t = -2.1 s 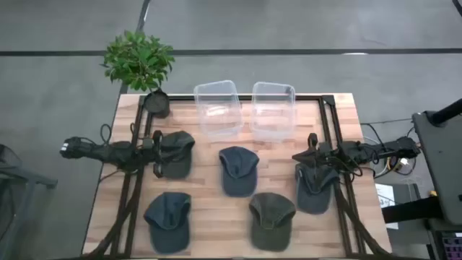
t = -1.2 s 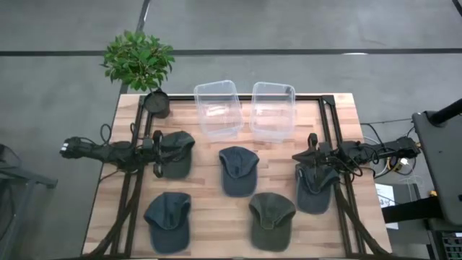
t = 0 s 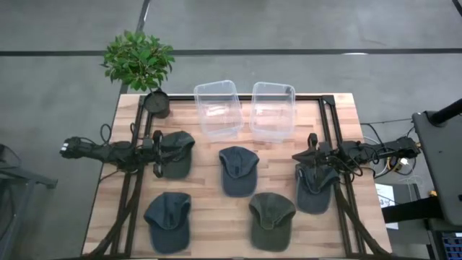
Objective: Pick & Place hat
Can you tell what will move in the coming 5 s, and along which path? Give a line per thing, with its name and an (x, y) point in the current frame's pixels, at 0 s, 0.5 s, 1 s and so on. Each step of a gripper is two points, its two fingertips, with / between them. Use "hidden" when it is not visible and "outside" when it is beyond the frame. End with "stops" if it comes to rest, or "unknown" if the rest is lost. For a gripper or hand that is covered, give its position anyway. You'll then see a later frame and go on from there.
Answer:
dark blue baseball cap: (315, 187) (315, 187) (315, 187) (315, 187) (315, 187) (315, 187) (315, 187) (315, 187) (312, 188) (312, 184) (304, 167)
robot's right gripper: (292, 157)/(292, 157) (311, 147)/(311, 147) (299, 166)/(299, 166) (324, 179)/(324, 179) (325, 185)/(325, 185) (333, 192)/(335, 191) (330, 192)/(340, 189) (323, 194)/(332, 193) (318, 197)/(325, 196) (324, 190)/(325, 190) (318, 175)/(318, 175)

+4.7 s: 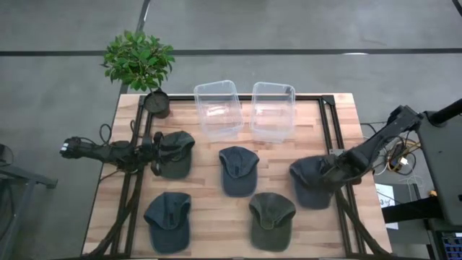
dark blue baseball cap: (313, 181) (299, 157) (285, 133) (268, 120) (249, 122) (245, 123) (245, 122) (244, 123) (240, 123) (235, 121) (232, 114)
robot's left gripper: (181, 148)/(181, 152) (181, 148)/(181, 150) (180, 143)/(179, 146) (194, 144)/(194, 148) (211, 148)/(212, 153) (223, 142)/(225, 147) (222, 136)/(224, 141) (219, 133)/(221, 138) (219, 131)/(222, 136) (220, 126)/(223, 130) (220, 126)/(220, 126)
robot's right gripper: (325, 185)/(325, 185) (310, 157)/(310, 157) (295, 133)/(295, 133) (275, 131)/(275, 131) (262, 132)/(262, 132) (259, 133)/(259, 133) (260, 132)/(260, 132) (258, 132)/(259, 131) (255, 131)/(255, 131) (250, 135)/(250, 135) (248, 137)/(248, 137)

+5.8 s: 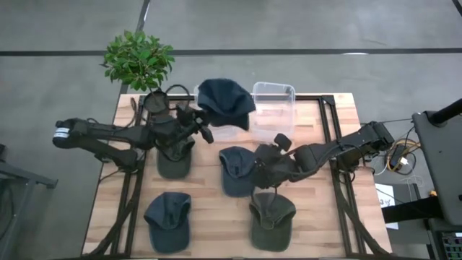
dark blue baseball cap: (226, 103) (200, 124) (173, 145) (209, 101) (217, 95) (218, 100) (219, 103) (219, 104) (219, 105) stops
robot's left gripper: (216, 107)/(216, 107) (192, 130)/(192, 130) (192, 131)/(192, 132) (208, 100)/(208, 100) (209, 102)/(209, 102) (205, 105)/(205, 105) (207, 108)/(208, 108) (208, 109)/(209, 109) (208, 108)/(208, 108) (206, 109)/(210, 109) (204, 106)/(209, 106)
robot's right gripper: (256, 160)/(260, 153) (271, 155)/(274, 150) stops

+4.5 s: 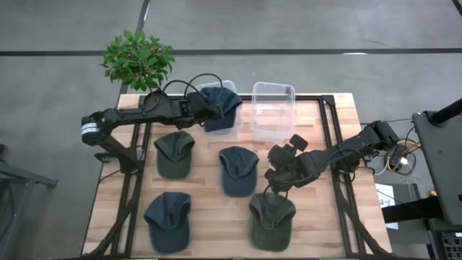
dark blue baseball cap: (239, 171) (239, 171) (239, 171) (239, 171) (239, 171) (239, 171) (239, 171) (239, 171) (237, 173) (236, 164) (244, 118)
robot's left gripper: (206, 109)/(210, 109) (204, 106)/(209, 106) (204, 102)/(209, 102) (215, 138)/(219, 142) (202, 144)/(205, 147) (199, 143)/(202, 146) (199, 144)/(202, 147) (199, 144)/(202, 147) (199, 144)/(202, 147) (199, 144)/(202, 147) (204, 141)/(206, 145)
robot's right gripper: (273, 153)/(277, 148) (273, 154)/(277, 149) (274, 155)/(277, 150) (271, 167)/(274, 162) (262, 180)/(265, 175) (252, 179)/(256, 176) (253, 175)/(257, 173) (251, 174)/(255, 172) (252, 173)/(252, 173) (255, 163)/(255, 163) (270, 124)/(270, 123)

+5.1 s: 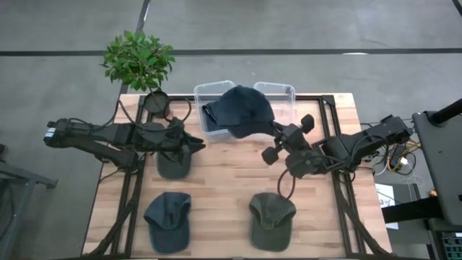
dark blue baseball cap: (245, 112) (243, 113) (241, 114) (241, 113) (240, 112) (238, 110) (232, 111) (225, 114) (220, 118) (214, 124) (186, 145)
robot's left gripper: (204, 141)/(206, 145) (214, 138)/(216, 142) (218, 135)/(220, 139) (218, 129)/(220, 133) (219, 132)/(221, 137) (219, 131)/(221, 136) (216, 125)/(219, 130) (214, 122)/(217, 126) (214, 122)/(214, 122) (216, 130)/(216, 130) (191, 143)/(191, 143)
robot's right gripper: (271, 122)/(271, 122) (267, 123)/(267, 123) (262, 126)/(263, 126) (262, 127)/(262, 126) (262, 124)/(263, 124) (261, 121)/(261, 121) (252, 125)/(252, 125) (246, 129)/(246, 128) (245, 133)/(247, 131) (267, 147)/(271, 141) (280, 147)/(282, 143)

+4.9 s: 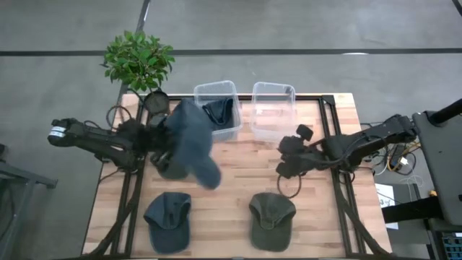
dark blue baseball cap: (191, 143) (161, 158) (157, 155) (189, 135) (222, 116) (243, 106) (248, 110) (239, 103) (222, 88) (217, 91) (218, 101)
robot's left gripper: (197, 140)/(197, 140) (174, 149)/(174, 149) (171, 145)/(171, 145) (215, 120)/(215, 120) (230, 114)/(230, 114) (235, 116)/(235, 116) (232, 113)/(232, 113) (213, 94)/(213, 95) (207, 87)/(207, 87) (209, 95)/(209, 95) (210, 107)/(210, 107)
robot's right gripper: (278, 148)/(280, 143) (289, 152)/(290, 149) (294, 151)/(294, 149) stops

